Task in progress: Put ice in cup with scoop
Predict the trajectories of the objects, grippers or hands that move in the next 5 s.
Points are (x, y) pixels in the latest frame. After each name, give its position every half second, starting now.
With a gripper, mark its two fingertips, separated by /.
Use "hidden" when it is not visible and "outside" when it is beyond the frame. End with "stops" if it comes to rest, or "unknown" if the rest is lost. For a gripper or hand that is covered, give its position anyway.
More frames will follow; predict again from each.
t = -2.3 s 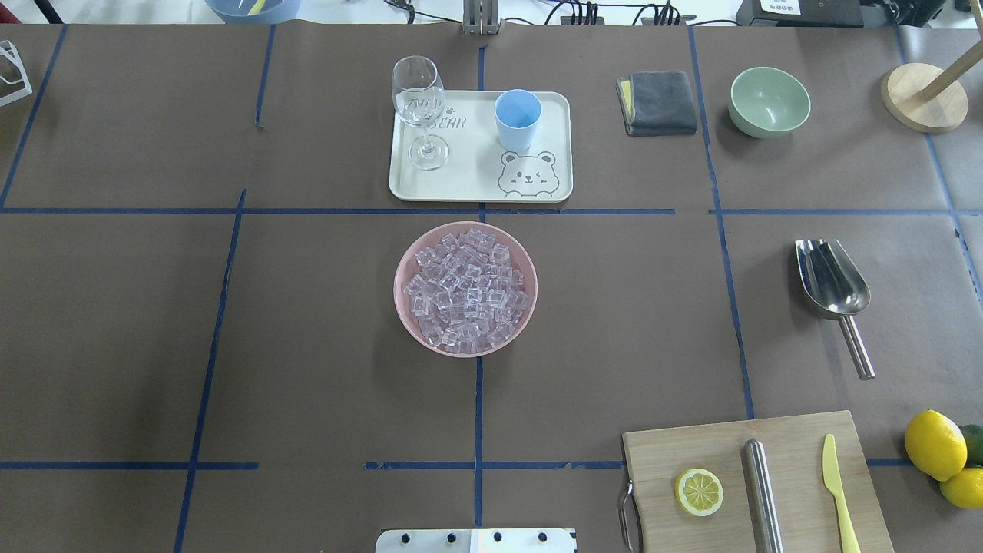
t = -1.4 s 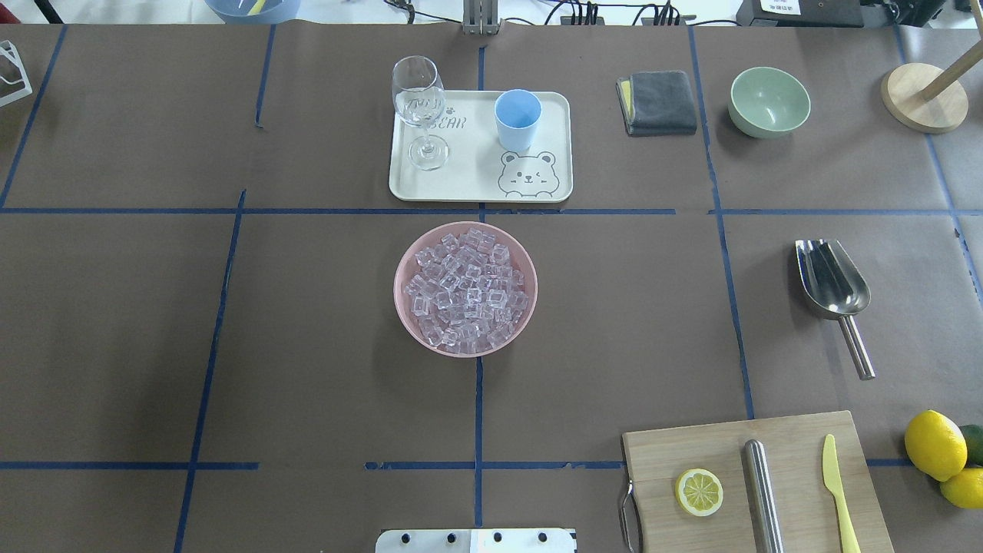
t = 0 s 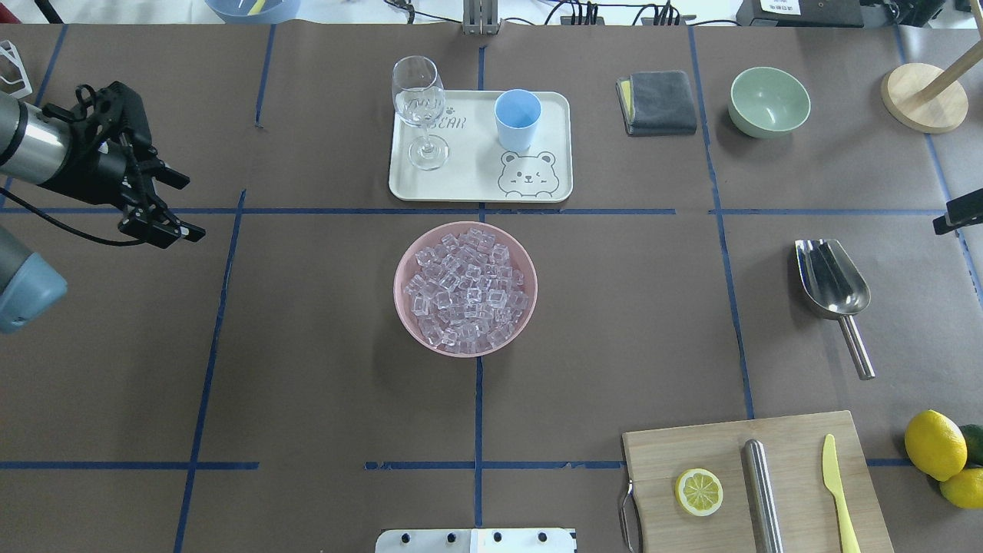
metal ice scoop: (834, 292) (834, 292) (834, 292) (834, 292) (834, 292) (836, 291) (836, 280) (825, 231) (814, 181) (770, 167) (725, 156)
robot's left gripper: (182, 188)/(196, 235) (241, 199)/(248, 249) (246, 201)/(252, 251) (248, 203)/(255, 252) stops
robot's right gripper: (939, 227)/outside (878, 288)/(934, 290) (829, 333)/(888, 335) (826, 346)/(883, 347) (826, 354)/(878, 353) (831, 358)/(868, 357) (841, 357)/(854, 356) (828, 320)/(840, 319) (809, 267)/(822, 265) (780, 247)/(793, 242) (753, 226)/(765, 216)

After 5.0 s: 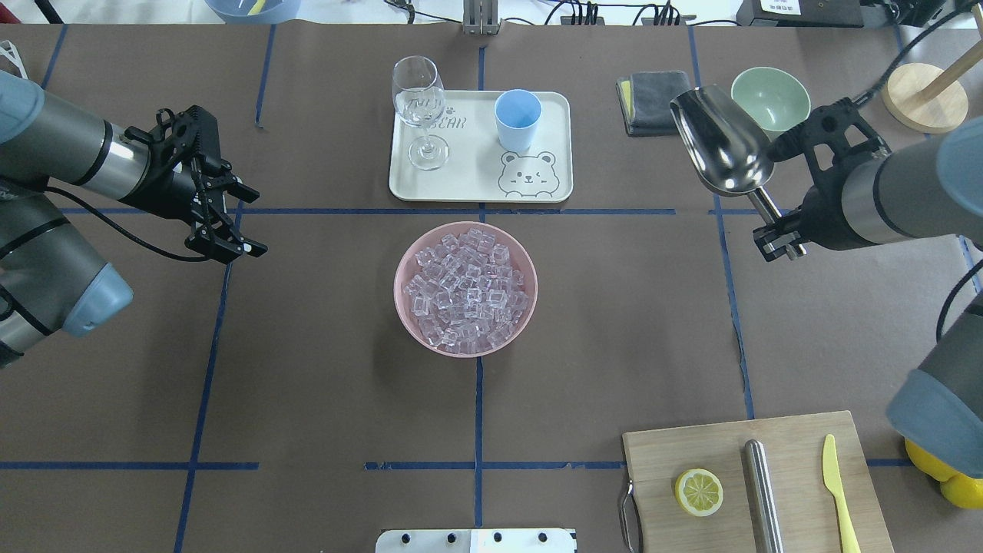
metal ice scoop: (730, 154) (662, 181) (611, 205) (596, 216) (590, 222) (590, 230) (590, 239) (583, 242) (576, 244) (569, 246) (557, 253)
robot's left gripper: (256, 202)/(262, 251) (268, 205)/(274, 253) (300, 216)/(305, 267) (340, 236)/(345, 290) (376, 259)/(384, 313) (388, 271)/(394, 325) (395, 281)/(396, 336) stops
robot's right gripper: (753, 228)/(765, 218) (748, 211)/(757, 197) (693, 250)/(699, 235) (687, 246)/(692, 230) (683, 239)/(687, 222) (690, 244)/(693, 227) (687, 253)/(690, 236) (663, 247)/(665, 231) (647, 240)/(647, 224) (636, 224)/(634, 207) (626, 229)/(622, 214)

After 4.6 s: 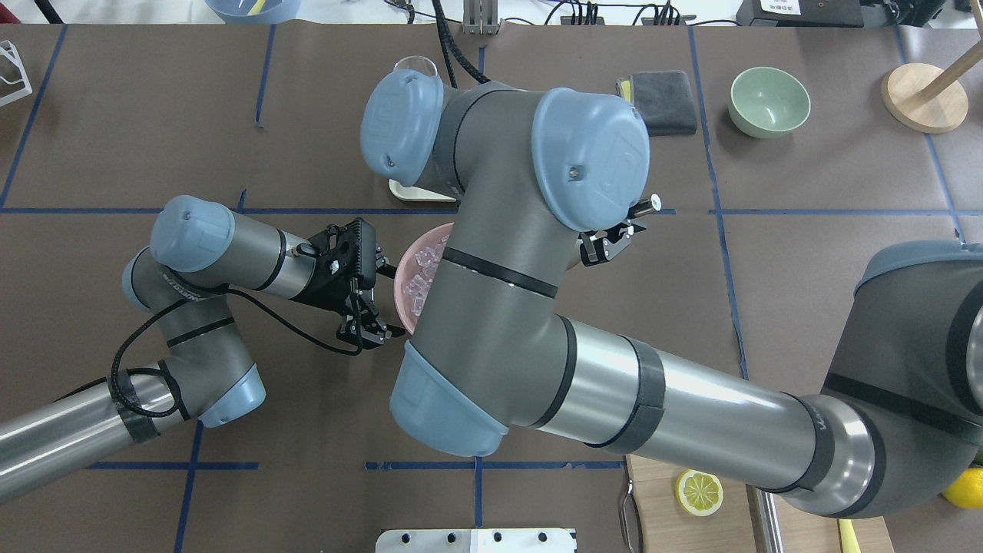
metal ice scoop: (568, 246) (556, 254) (543, 262) (529, 268) (517, 273) (513, 273) (511, 273) stops
pink bowl of ice: (465, 289) (465, 289) (465, 289) (465, 289) (467, 289) (471, 287) (479, 285) stops
robot's right gripper: (635, 223)/(633, 207) (625, 231)/(621, 216) (621, 241)/(617, 225) (610, 247)/(607, 232) (596, 260)/(592, 245) (592, 264)/(589, 250) (605, 263)/(601, 249) (601, 267)/(598, 253) (601, 270)/(599, 257) (594, 277)/(591, 263) (586, 277)/(584, 263)

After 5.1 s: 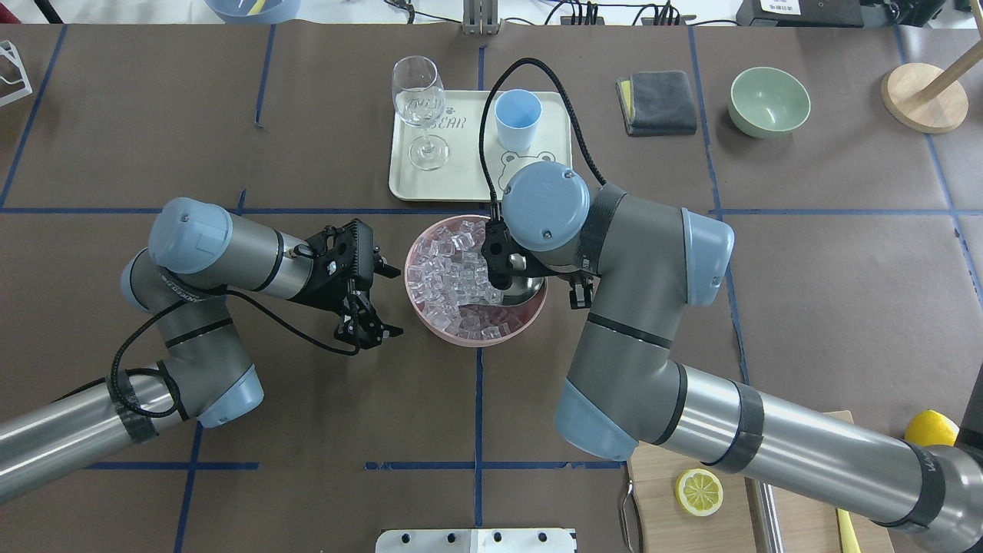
metal ice scoop: (502, 275) (501, 275) (501, 274) (498, 266) (506, 246) (510, 233) (536, 190) (569, 137) (593, 98) stops
robot's left gripper: (396, 277)/(397, 331) (396, 277)/(397, 331) (396, 277)/(397, 331) (396, 277)/(397, 331) (394, 277)/(395, 330) (383, 266)/(385, 320) (325, 220)/(332, 274) (221, 153)/(243, 202) (133, 121)/(166, 164) (29, 90)/(75, 128) outside
robot's right gripper: (585, 277)/(583, 264) (582, 280)/(581, 267) (578, 280)/(577, 267) (573, 279)/(573, 267) (581, 267)/(580, 255) (591, 248)/(591, 235) (616, 210)/(617, 197) (652, 177)/(658, 165) (658, 152)/(664, 141) (648, 143)/(655, 133) (646, 148)/(654, 139)

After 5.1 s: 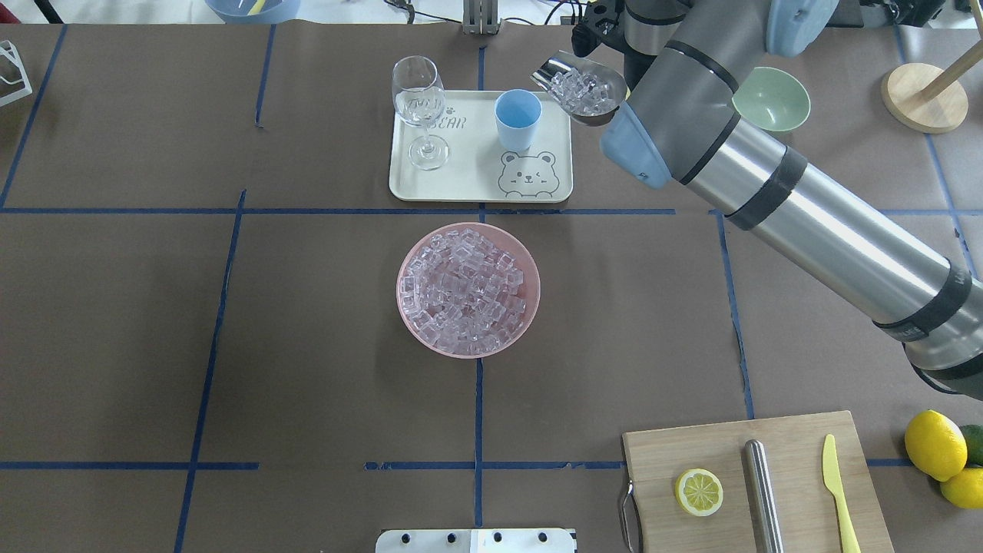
metal ice scoop: (590, 92) (581, 99) (571, 100) (566, 95) (564, 90) (562, 87) (561, 84) (560, 82) (583, 77) (664, 89) (774, 139)
robot's right gripper: (643, 151)/(652, 142) (627, 159)/(636, 150) (618, 159)/(628, 151) (617, 163)/(627, 155) (612, 162)/(623, 154) (611, 163)/(622, 155) (616, 168)/(628, 159) (613, 174)/(625, 166) (625, 149)/(637, 140) (736, 156)/(750, 148) (796, 215)/(811, 210)

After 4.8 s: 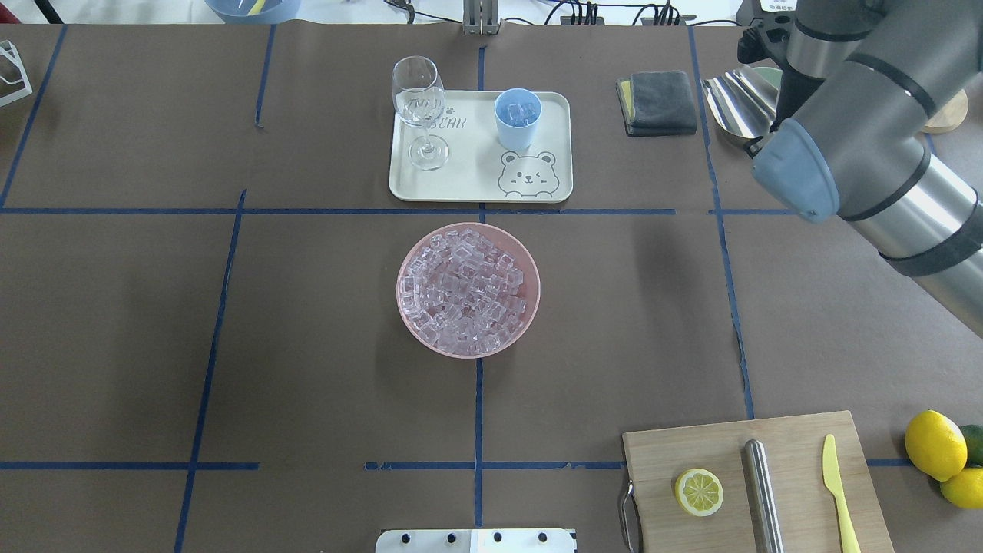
metal ice scoop: (748, 111) (817, 187) (859, 230) (841, 265) (823, 297) (815, 306) (809, 310) stops
robot's right gripper: (779, 194)/(794, 189) (849, 273)/(864, 270) (864, 323)/(880, 322) (839, 354)/(854, 354) (828, 373)/(843, 373) (824, 380)/(838, 379) (815, 380)/(835, 379) (799, 359)/(860, 356) (859, 275)/(922, 268) outside outside

